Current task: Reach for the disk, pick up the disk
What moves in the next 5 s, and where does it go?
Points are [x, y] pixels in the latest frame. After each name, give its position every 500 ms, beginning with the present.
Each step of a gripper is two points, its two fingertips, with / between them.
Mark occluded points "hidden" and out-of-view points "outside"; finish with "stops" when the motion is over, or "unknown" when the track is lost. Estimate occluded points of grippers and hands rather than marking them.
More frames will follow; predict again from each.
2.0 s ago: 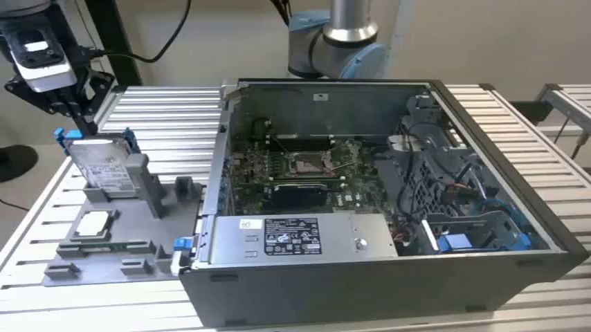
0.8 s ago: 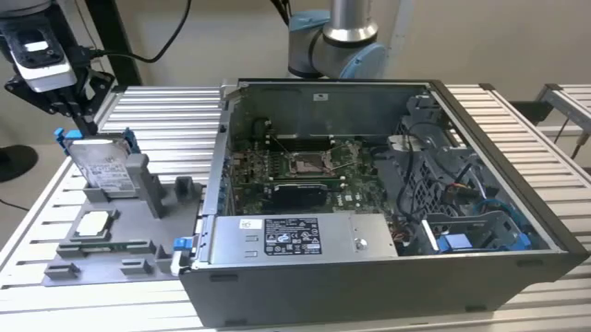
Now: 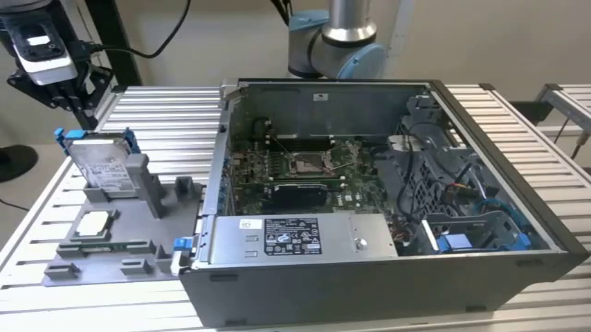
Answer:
gripper: [92, 128]/[92, 128] [79, 128]/[79, 128] [72, 128]/[72, 128] [69, 128]/[69, 128] stops

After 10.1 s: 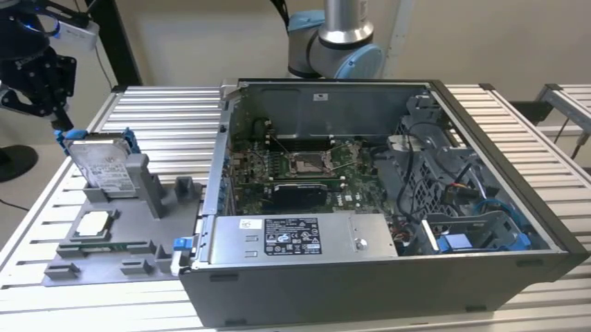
gripper: [66, 130]/[66, 130] [66, 130]/[66, 130] [66, 130]/[66, 130] [67, 130]/[67, 130] [72, 130]/[72, 130] [73, 130]/[73, 130] [81, 106]/[56, 142] [82, 106]/[57, 142] [82, 106]/[57, 142] [85, 108]/[60, 143] [86, 111]/[62, 147]

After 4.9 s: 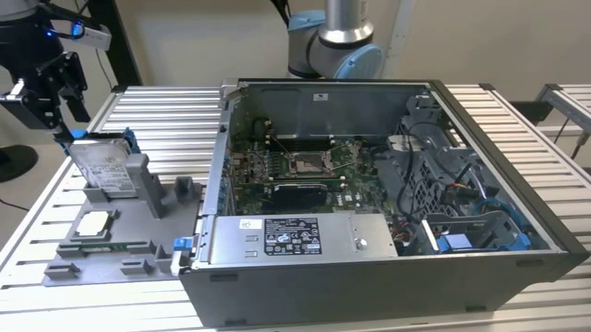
gripper: [85, 111]/[61, 146] [87, 115]/[64, 151] [90, 120]/[67, 155] [92, 124]/[70, 160] [94, 128]/[73, 164] [96, 132]/[75, 168] [98, 136]/[77, 172] [100, 140]/[80, 175] [102, 143]/[82, 178] [102, 143]/[82, 179] [96, 165]/[96, 165]

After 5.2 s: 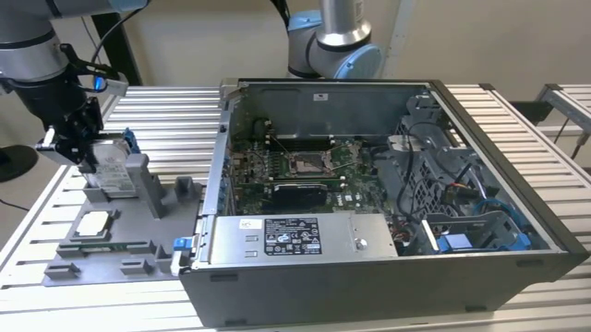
hard disk in blue caddy: [108, 165] [108, 165] [108, 165] [108, 165] [108, 164] [107, 163] [107, 161] [106, 160] [105, 157] [103, 154] [103, 152]
gripper: [96, 165]/[96, 165] [96, 165]/[96, 165] [96, 165]/[96, 165] [96, 166]/[96, 166] [96, 166]/[96, 166] [96, 166]/[96, 166] [96, 165]/[96, 165] [93, 161]/[93, 161] [91, 157]/[91, 157] [89, 153]/[89, 153] [88, 152]/[88, 152]

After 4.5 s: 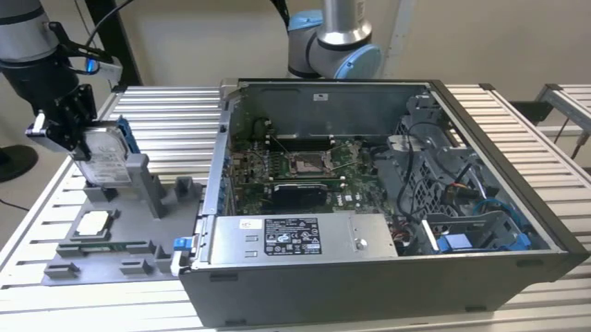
hard disk in blue caddy: [103, 154] [103, 152] [102, 149] [101, 146] [99, 142] [98, 139] [96, 133] [94, 129] [92, 124] [89, 118] [86, 113]
gripper: [89, 153]/[89, 153] [88, 152]/[88, 152] [86, 149]/[86, 149] [84, 146]/[84, 146] [82, 142]/[82, 142] [79, 137]/[79, 137] [76, 132]/[76, 132] [73, 127]/[73, 127] [70, 122]/[70, 122] [67, 117]/[67, 117] [64, 112]/[64, 112]

